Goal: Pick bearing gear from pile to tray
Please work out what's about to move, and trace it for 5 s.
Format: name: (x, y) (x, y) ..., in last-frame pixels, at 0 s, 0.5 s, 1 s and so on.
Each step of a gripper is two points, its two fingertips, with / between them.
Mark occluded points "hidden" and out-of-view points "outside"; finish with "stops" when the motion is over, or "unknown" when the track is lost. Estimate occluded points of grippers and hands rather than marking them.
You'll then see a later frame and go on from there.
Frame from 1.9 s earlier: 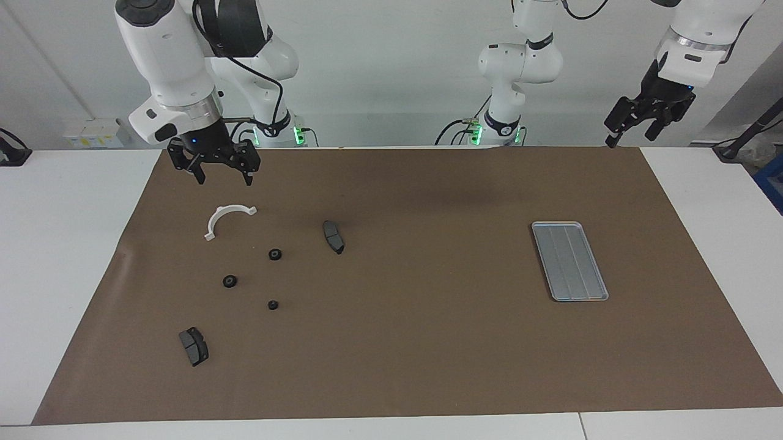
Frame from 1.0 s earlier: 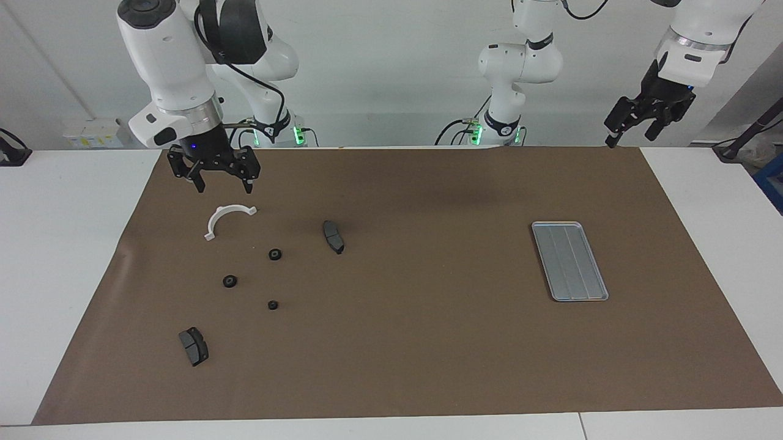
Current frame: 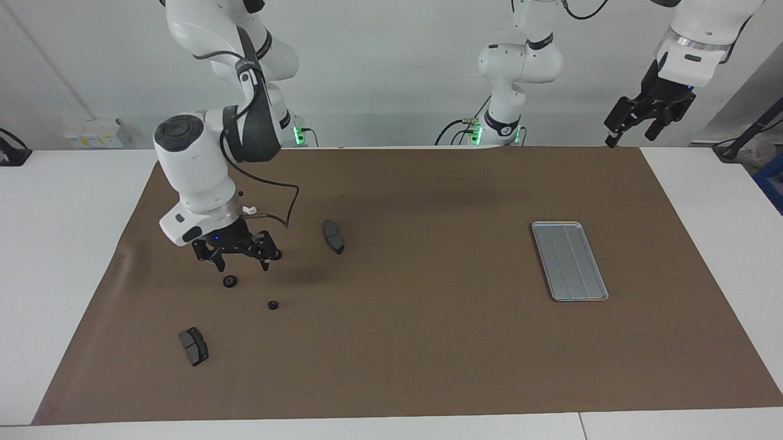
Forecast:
small black bearing gear: (273, 304) (273, 304) (273, 304) (273, 306) (274, 305) (318, 295) (371, 283) (395, 276) (410, 266) stops
robot's left gripper: (614, 143)/(651, 136) (614, 143)/(651, 136) (613, 143)/(650, 136) (610, 144)/(648, 137) (606, 145)/(645, 139) (597, 157)/(636, 152) (559, 182)/(599, 178) (544, 187)/(584, 185) (487, 211)/(525, 208) (473, 220)/(509, 216) (470, 229)/(506, 224)
robot's right gripper: (233, 291)/(271, 290) (245, 311)/(280, 310) (259, 311)/(286, 310) (266, 312)/(277, 311) (269, 306)/(277, 306) (311, 301)/(320, 301) (369, 284)/(378, 284) (398, 276)/(406, 276) (411, 267)/(419, 267) (401, 265)/(428, 265) (365, 271)/(400, 272)

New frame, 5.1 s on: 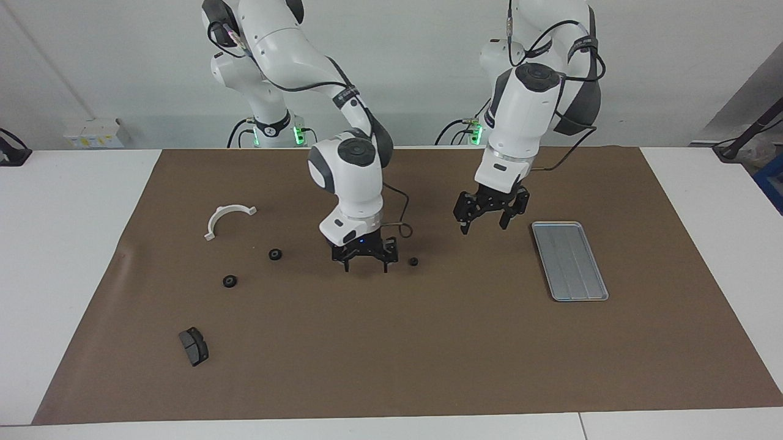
small black bearing gear: (414, 262) (414, 262) (414, 262) (414, 262) (414, 262) (414, 262) (414, 262) (414, 262) (443, 269) (522, 263) (567, 257)
black bearing gear: (275, 254) (275, 254) (275, 254) (275, 254) (275, 254) (277, 255) (279, 256) (286, 260) (316, 265) (375, 265) (405, 264)
robot's left gripper: (466, 232)/(502, 227) (437, 241)/(472, 237) (419, 255)/(452, 251) (412, 262)/(439, 259) (403, 263)/(428, 261) (406, 263)/(423, 262) (406, 262)/(420, 261) (410, 263)/(418, 262) (434, 271)/(442, 270) (523, 263)/(532, 262) (569, 256)/(578, 257)
robot's right gripper: (346, 270)/(381, 270) (287, 259)/(322, 256) (261, 255)/(295, 251) (254, 257)/(287, 253) (259, 258)/(285, 254) (269, 258)/(281, 256) (277, 262)/(290, 260) (284, 269)/(297, 267) (312, 270)/(325, 269) (374, 269)/(386, 269) (405, 267)/(417, 266)

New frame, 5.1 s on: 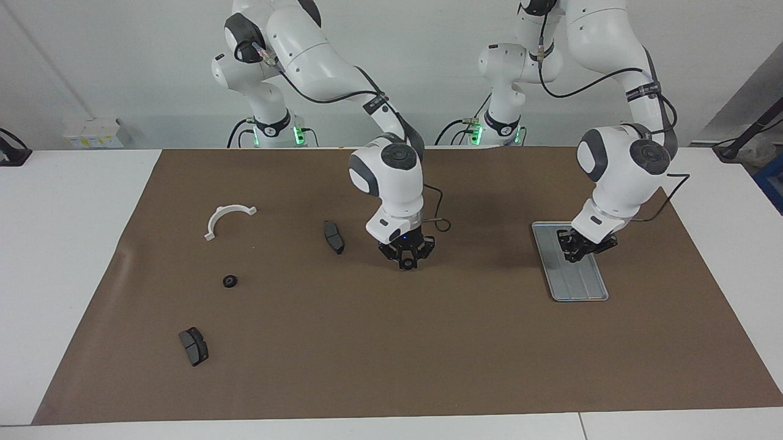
black bearing gear: (407, 264) (412, 265) (412, 265) (412, 265) (412, 265) (412, 265) (413, 265) (433, 264) (532, 251) (570, 237) (569, 241)
black bearing gear: (230, 281) (230, 281) (230, 281) (230, 281) (230, 281) (230, 281) (230, 281) (238, 282) (290, 283) (360, 273) (381, 274)
robot's left gripper: (568, 256)/(577, 257) (552, 255)/(578, 257) (496, 257)/(522, 257) (423, 248)/(447, 247) (408, 262)/(430, 261) (405, 269)/(424, 268) (407, 268)/(419, 268) (430, 271)/(442, 270) (533, 252)/(546, 253) (567, 239)/(579, 242) (561, 237)/(591, 244)
robot's right gripper: (406, 266)/(418, 266) (397, 266)/(427, 265) (341, 282)/(377, 281) (273, 285)/(310, 281) (220, 285)/(256, 280) (208, 284)/(241, 279) (218, 285)/(241, 282) (224, 286)/(237, 284) (282, 286)/(295, 285) (354, 277)/(367, 276) (398, 270)/(410, 270)

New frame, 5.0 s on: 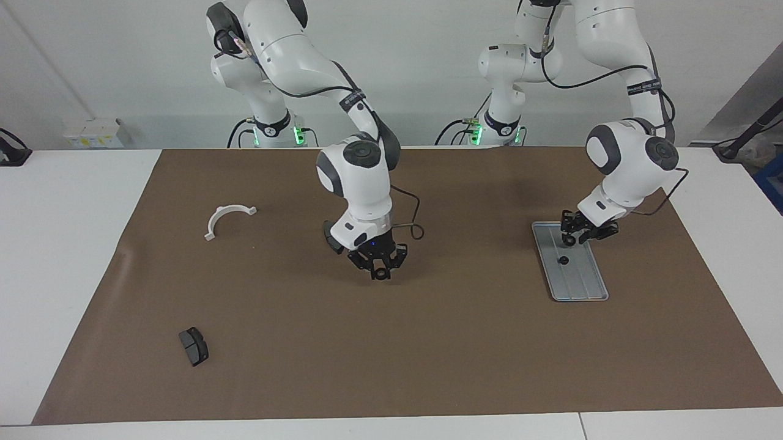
black bearing gear: (380, 274) (399, 269) (407, 266) (407, 266) (407, 266) (407, 266) (407, 266) (429, 267) (499, 270) (553, 266) (573, 265)
robot's left gripper: (561, 237)/(591, 244) (507, 246)/(539, 247) (454, 250)/(483, 246) (414, 268)/(441, 261) (395, 272)/(420, 267) (397, 271)/(418, 267) (397, 268)/(415, 265) (402, 267)/(413, 265) (479, 274)/(491, 271) (564, 259)/(577, 260) (566, 267)/(579, 268)
robot's right gripper: (397, 271)/(410, 270) (402, 268)/(415, 267) (378, 276)/(407, 276) (306, 275)/(343, 276) (250, 252)/(290, 254) (199, 224)/(242, 225) (182, 200)/(226, 202) (183, 187)/(225, 190) (181, 186)/(224, 190) (179, 178)/(222, 181) (180, 177)/(224, 180)

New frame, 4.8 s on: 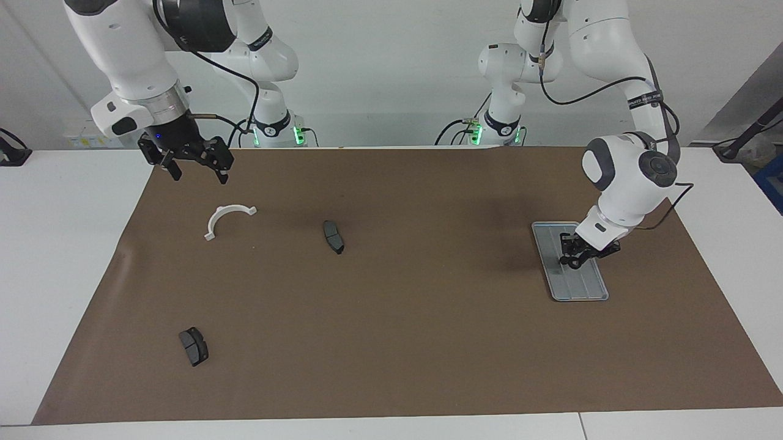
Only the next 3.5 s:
black bearing gear: (574, 263) (571, 269) (560, 280) stops
robot's left gripper: (567, 264)/(580, 266) (562, 272)/(574, 273) (553, 271)/(588, 273) (582, 230)/(621, 233) (604, 179)/(648, 182) (608, 169)/(653, 173) stops

